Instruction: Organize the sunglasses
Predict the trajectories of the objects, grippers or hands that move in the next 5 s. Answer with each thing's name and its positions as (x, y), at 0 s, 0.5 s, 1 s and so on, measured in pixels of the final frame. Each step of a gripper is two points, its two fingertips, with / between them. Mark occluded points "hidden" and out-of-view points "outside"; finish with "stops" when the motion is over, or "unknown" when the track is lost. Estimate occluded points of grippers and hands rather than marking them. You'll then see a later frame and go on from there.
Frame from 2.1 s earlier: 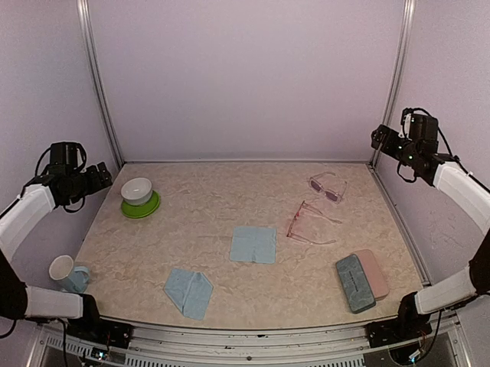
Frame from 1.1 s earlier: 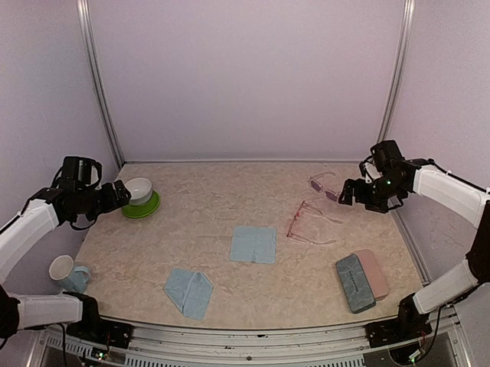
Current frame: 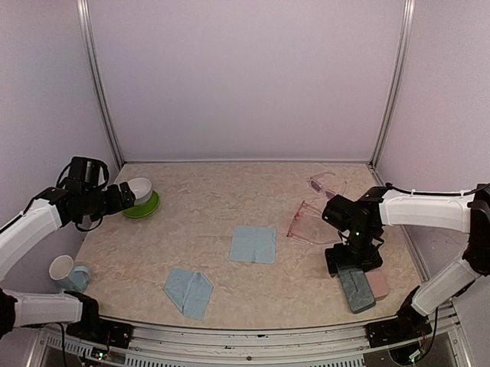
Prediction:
grey glasses case with green lining: (355, 283) (354, 281) (341, 274) (309, 268) (294, 269) stops
robot's left gripper: (108, 207)/(134, 196) (109, 207)/(136, 197) (109, 207)/(136, 197) (109, 207)/(136, 197) (112, 208)/(139, 198) (102, 169)/(128, 155) (184, 207)/(214, 194) (269, 252)/(306, 245) (268, 285)/(305, 277) (276, 282)/(311, 273) (279, 273)/(312, 265)
robot's right gripper: (331, 275)/(363, 271) (340, 288)/(367, 277) (335, 274)/(357, 266) (290, 264)/(313, 261) (276, 263)/(304, 262) (295, 239)/(323, 237) (321, 217)/(351, 216) (330, 225)/(358, 225) (337, 240)/(364, 241) stops

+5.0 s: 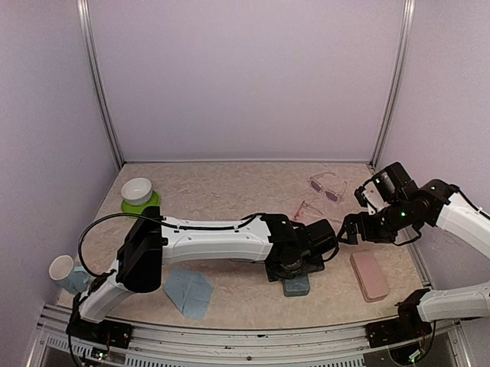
grey glasses case with green lining: (293, 269) (294, 269) (295, 268) (299, 266) (308, 240) (306, 220) (303, 200) (307, 194) (316, 186) (323, 176) (324, 176)
robot's left gripper: (279, 272)/(313, 265) (281, 273)/(309, 267) (283, 273)/(307, 269) (288, 267)/(313, 265) (300, 239)/(328, 238) (296, 211)/(323, 208) (287, 197)/(310, 192) (298, 197)/(318, 192) (310, 191)/(326, 184) (316, 180)/(329, 171) (318, 180)/(331, 170)
robot's right gripper: (338, 238)/(366, 238) (338, 238)/(365, 238) (338, 240)/(365, 239) (339, 232)/(365, 232) (345, 201)/(368, 202) (344, 182)/(350, 184) (336, 180)/(336, 185) (332, 181)/(323, 188) (343, 170)/(323, 176) (350, 163)/(324, 168) (344, 158)/(324, 163)

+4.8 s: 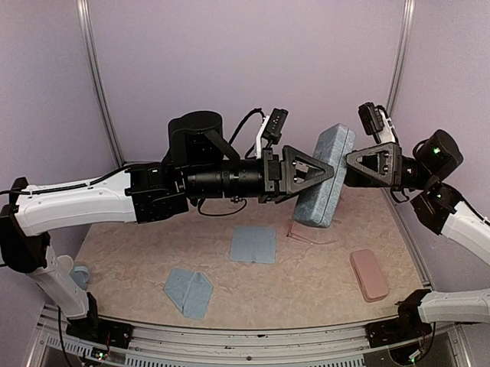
grey glasses case with green lining: (325, 176) (323, 175) (319, 183) (319, 183) (318, 184) (316, 186) (316, 186) (315, 194) (316, 198) stops
robot's left gripper: (318, 180)/(331, 171) (317, 180)/(331, 171) (306, 179)/(327, 166) (306, 190)/(329, 183) (311, 193)/(328, 189) (308, 195)/(326, 189) (308, 196)/(327, 190) (307, 203)/(325, 198) (309, 205)/(326, 199) (311, 209)/(327, 204) (307, 208)/(323, 199)
robot's right gripper: (347, 158)/(323, 163) (341, 158)/(323, 163) (334, 166)/(320, 171) (332, 166)/(319, 171) (331, 167)/(319, 173) (330, 170)/(318, 176) (327, 172)/(319, 177) (325, 182)/(318, 186) (328, 185)/(321, 188) (326, 191)/(322, 193) (322, 188)/(323, 186)

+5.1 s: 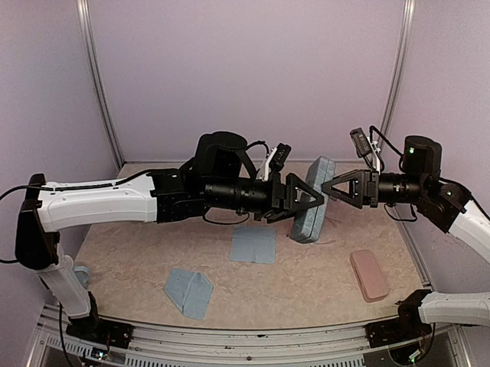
grey glasses case with green lining: (313, 200) (311, 201) (309, 203) (312, 202) (315, 200) (321, 193) (327, 187) (328, 188) (324, 193) (317, 198) (316, 200)
robot's left gripper: (307, 208)/(323, 199) (304, 209)/(320, 200) (300, 212)/(316, 203) (300, 201)/(314, 192) (303, 201)/(317, 191) (310, 188)/(323, 179) (313, 188)/(325, 180) (311, 188)/(326, 181) (279, 167)/(302, 155) (288, 164)/(320, 159) (290, 191)/(310, 190)
robot's right gripper: (322, 188)/(324, 186) (322, 191)/(327, 186) (322, 197)/(329, 192) (319, 215)/(329, 211) (326, 214)/(332, 210) (335, 195)/(334, 197) (336, 186)/(335, 188) (336, 187)/(335, 188) (334, 191)/(334, 193) (327, 198)/(329, 201) (327, 198)/(329, 201)

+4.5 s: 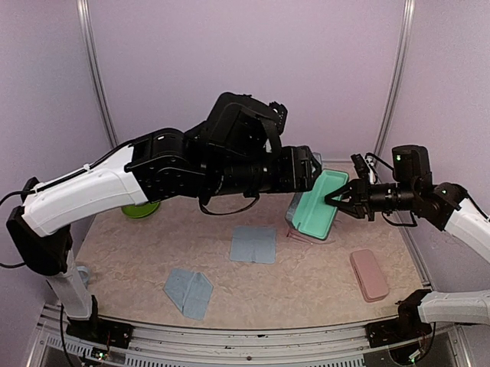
grey glasses case with green lining: (316, 199) (316, 200) (316, 202) (316, 203) (315, 205) (296, 212) (256, 203) (215, 200) (204, 206) (204, 210) (203, 214)
robot's left gripper: (289, 172)/(320, 169) (290, 191)/(309, 190) (299, 190)/(313, 190) (299, 192)/(307, 192) (299, 194)/(306, 195) (282, 199)/(288, 201) (244, 188)/(249, 192) (207, 189)/(211, 193) (198, 195)/(201, 199) (197, 199)/(200, 203) (197, 202)/(201, 208)
robot's right gripper: (327, 198)/(329, 201) (327, 198)/(329, 201) (327, 201)/(328, 204) (326, 203)/(327, 206) (323, 202)/(327, 207) (322, 198)/(332, 212) (332, 200)/(346, 210) (338, 204)/(353, 214) (347, 203)/(362, 216) stops

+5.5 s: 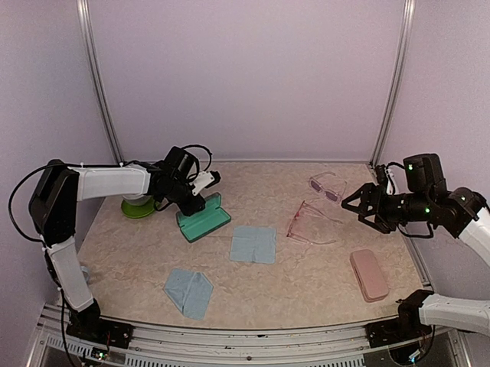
flat square blue cloth: (253, 245) (253, 245) (253, 245) (253, 245) (253, 245) (253, 245) (253, 245) (253, 245) (252, 245) (260, 252) (288, 273)
robot's left gripper: (196, 198)/(203, 209) (189, 155)/(208, 175) (145, 121)/(174, 122) (172, 160)/(198, 164) (200, 213)/(225, 221) (216, 237)/(236, 239) (214, 245)/(232, 245) (217, 249)/(234, 251) (218, 248)/(233, 250) (225, 254)/(240, 257) (249, 269)/(265, 281)
robot's right gripper: (343, 203)/(359, 217) (341, 200)/(358, 212) (334, 202)/(353, 210) (321, 214)/(338, 219) (294, 240)/(311, 239) (279, 250)/(294, 250) (270, 253)/(281, 253) (269, 256)/(277, 256) (270, 258)/(270, 258) (281, 267)/(281, 267) (310, 286)/(310, 286)

